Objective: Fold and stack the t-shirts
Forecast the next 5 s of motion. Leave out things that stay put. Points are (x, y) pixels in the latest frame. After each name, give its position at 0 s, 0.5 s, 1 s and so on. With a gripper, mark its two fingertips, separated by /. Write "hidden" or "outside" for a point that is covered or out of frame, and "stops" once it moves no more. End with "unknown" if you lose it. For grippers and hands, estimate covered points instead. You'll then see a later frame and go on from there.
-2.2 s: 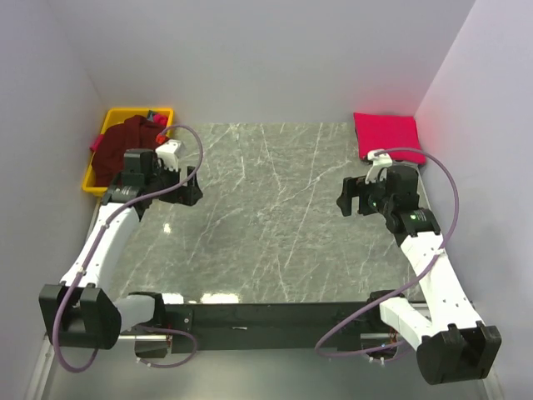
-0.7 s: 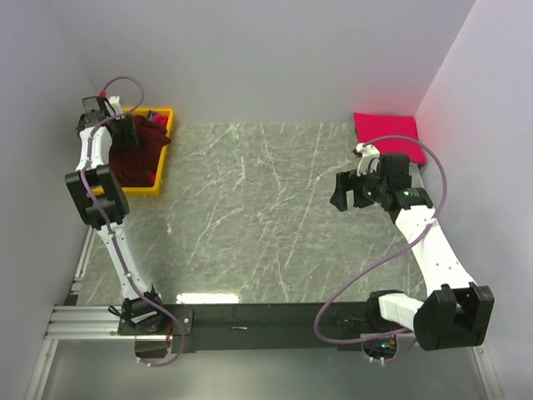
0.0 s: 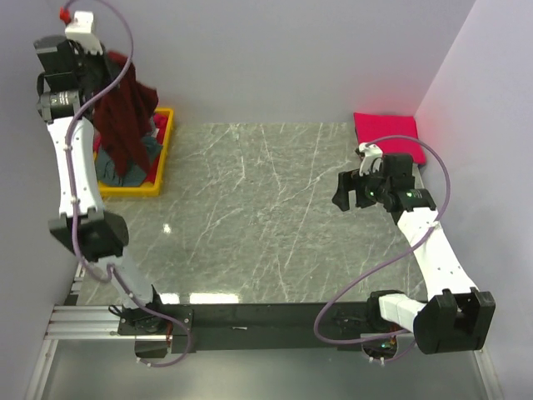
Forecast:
dark red t-shirt: (123, 112) (214, 130) (269, 212) (268, 211) (265, 211) (258, 215) (251, 220) (252, 220) (253, 219) (263, 228) (274, 242)
robot's left gripper: (119, 69)/(119, 69) (195, 64)/(205, 69) (196, 166)/(214, 173) (215, 225)/(230, 234) (221, 232)/(221, 233) (195, 238)/(196, 239) (229, 167)/(239, 185) (256, 173)/(266, 190) (263, 174)/(263, 174) (191, 185)/(191, 185) (185, 212)/(198, 217)
robot's right gripper: (334, 199)/(356, 193) (338, 197)/(360, 191) (338, 201)/(359, 196) (331, 196)/(346, 197) (315, 192)/(329, 192) (331, 189)/(334, 189) (321, 180)/(333, 182) (312, 168)/(323, 171) (321, 184)/(321, 184) (354, 203)/(354, 203) (367, 211)/(367, 211)

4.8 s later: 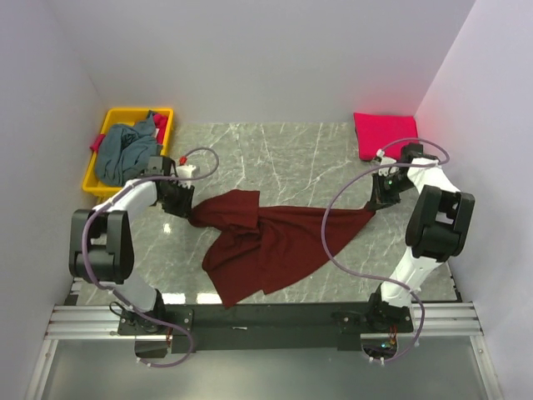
dark red t-shirt: (273, 242) (275, 243) (275, 243) (275, 242) (282, 236) (290, 232) (289, 233) (288, 232) (286, 229) stops
robot's left gripper: (187, 215)/(191, 216) (223, 170)/(234, 178) (248, 185)/(257, 196) (259, 191)/(260, 192) (194, 141)/(194, 141) (237, 154)/(248, 164) (256, 182)/(266, 192) (263, 179)/(271, 188) (244, 172)/(244, 172) (187, 113)/(187, 113) (195, 140)/(209, 144)
robot's right gripper: (369, 210)/(369, 210) (365, 212)/(365, 212) (363, 213)/(363, 213) (362, 214)/(362, 214) (368, 190)/(368, 190) (369, 181)/(369, 181) (367, 191)/(367, 191) (366, 193)/(366, 193) (366, 193)/(366, 193) (371, 174)/(371, 174) (366, 178)/(378, 178)

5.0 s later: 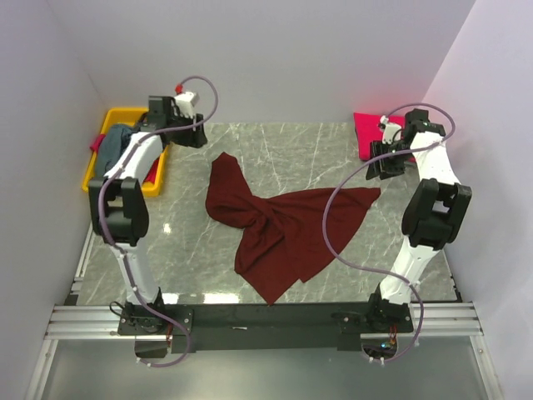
dark red t-shirt: (286, 227) (286, 227) (286, 227) (286, 227) (286, 227) (286, 227) (285, 225) (285, 220) (287, 213) (289, 205) (289, 207)
robot's left gripper: (193, 138)/(207, 141) (211, 163)/(226, 166) (211, 164)/(225, 166) (211, 164)/(225, 166) (212, 165)/(226, 167) (212, 167)/(226, 169) (215, 169)/(230, 172) (213, 165)/(227, 167) (219, 159)/(219, 159) (212, 137)/(212, 137) (218, 141)/(231, 142)
robot's right gripper: (366, 178)/(378, 178) (321, 238)/(327, 231) (302, 283)/(303, 277) (301, 286)/(303, 281) (304, 280)/(304, 280) (302, 268)/(302, 268) (326, 237)/(326, 237) (359, 183)/(359, 183) (367, 159)/(367, 159) (365, 152)/(365, 152) (362, 157)/(362, 157)

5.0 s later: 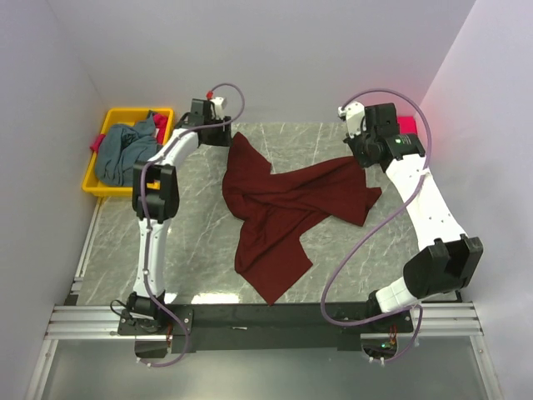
dark red t-shirt: (289, 207) (289, 207) (284, 193) (249, 114) (291, 130) (280, 178) (270, 228) (259, 215) stops
robot's left gripper: (219, 142)/(233, 143) (234, 145)/(248, 148) (224, 121)/(224, 121) (160, 25)/(160, 25) (150, 62)/(150, 62) (77, 103)/(77, 103) (143, 100)/(143, 100) (202, 100)/(208, 102) (174, 126)/(193, 130) (182, 201)/(189, 204) (177, 234)/(182, 236)
robot's right gripper: (362, 158)/(362, 158) (360, 162)/(360, 162) (368, 151)/(368, 151) (401, 83)/(401, 83) (440, 83)/(440, 83) (520, 135)/(520, 135) (412, 114)/(412, 114) (351, 123)/(355, 121) (350, 136)/(369, 126) (347, 218)/(354, 214) (354, 242)/(357, 241)

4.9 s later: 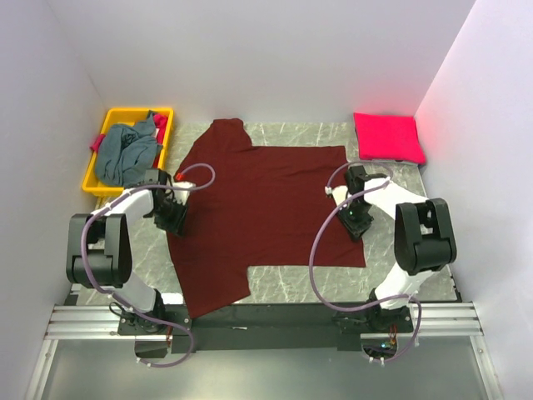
dark red t-shirt: (257, 213) (257, 217) (257, 217) (258, 218) (259, 224) (259, 224) (259, 226) stops
robot's left gripper: (177, 233)/(182, 235) (175, 244)/(180, 246) (177, 217)/(184, 219) (176, 235)/(183, 238) (175, 249)/(181, 252) (175, 235)/(182, 239) (175, 239)/(182, 242) (177, 207)/(189, 215) (191, 124)/(210, 129) (195, 123)/(214, 124) (196, 133)/(214, 134)
robot's right gripper: (353, 240)/(356, 238) (360, 249)/(361, 248) (350, 230)/(354, 227) (352, 240)/(356, 237) (356, 248)/(360, 244) (347, 235)/(351, 232) (352, 250)/(355, 247) (336, 221)/(344, 216) (334, 155)/(344, 152) (333, 152)/(343, 151) (332, 158)/(341, 157)

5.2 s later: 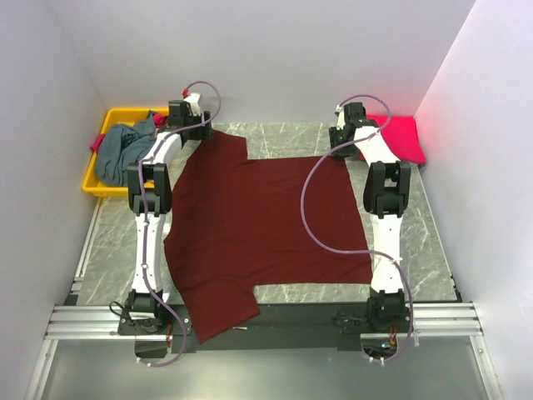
dark red t-shirt: (260, 230) (260, 230) (260, 230) (260, 230) (260, 230) (260, 229) (259, 226) (259, 228) (261, 236) (262, 242) (262, 243)
robot's left gripper: (198, 133)/(214, 134) (212, 133)/(222, 135) (216, 134)/(217, 134) (216, 134)/(216, 134) (215, 135)/(215, 135) (207, 122)/(207, 122) (202, 121)/(202, 121) (191, 137)/(191, 137) (188, 164)/(188, 164) (189, 189)/(189, 189) (187, 202)/(187, 202)
robot's right gripper: (332, 158)/(341, 157) (331, 158)/(341, 158) (331, 157)/(343, 157) (332, 156)/(344, 156) (338, 155)/(338, 155) (335, 155)/(335, 155) (337, 143)/(337, 143) (344, 150)/(344, 150) (344, 159)/(344, 159) (344, 169)/(344, 169) (345, 184)/(345, 184)

